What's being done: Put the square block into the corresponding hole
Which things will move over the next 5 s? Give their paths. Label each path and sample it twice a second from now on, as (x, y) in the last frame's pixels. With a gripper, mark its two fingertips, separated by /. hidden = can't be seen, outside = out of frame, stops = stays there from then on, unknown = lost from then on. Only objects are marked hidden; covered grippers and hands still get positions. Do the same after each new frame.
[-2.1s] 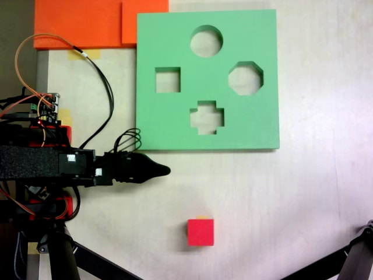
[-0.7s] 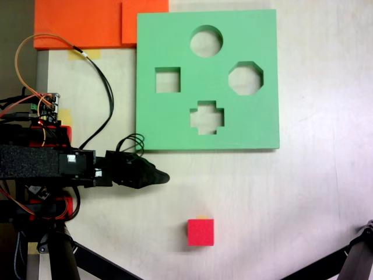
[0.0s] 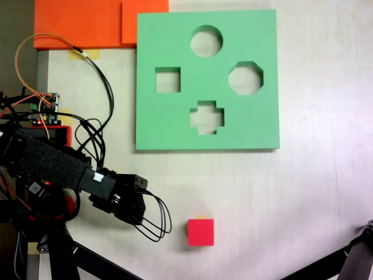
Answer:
red square block: (201, 232) (201, 232) (201, 232) (201, 232) (201, 232) (200, 227) (200, 222) (195, 214) (182, 192) (165, 131) (163, 106)
gripper: (141, 209)/(123, 186) (164, 228)/(129, 186) (189, 240)/(147, 191) (211, 238)/(171, 194) (207, 238)/(170, 196) (193, 227)/(172, 202) (185, 224)/(168, 202) (185, 224)/(167, 202) (166, 198)/(144, 176) (156, 145)/(129, 134) (173, 108)/(145, 102)

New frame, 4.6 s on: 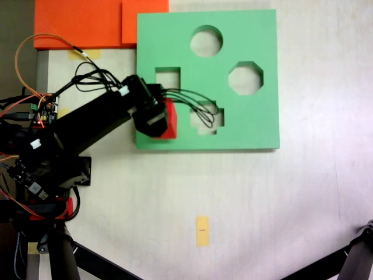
red square block: (162, 118) (163, 102) (164, 87) (165, 71) (166, 73) stops
gripper: (162, 134)/(134, 125) (171, 101)/(143, 96) (167, 96)/(139, 92) (170, 89)/(142, 85) (171, 91)/(144, 87) (186, 93)/(144, 85) (195, 81)/(135, 76) (187, 141)/(137, 135) (148, 160)/(108, 161) (174, 164)/(140, 164) (175, 166)/(148, 168)

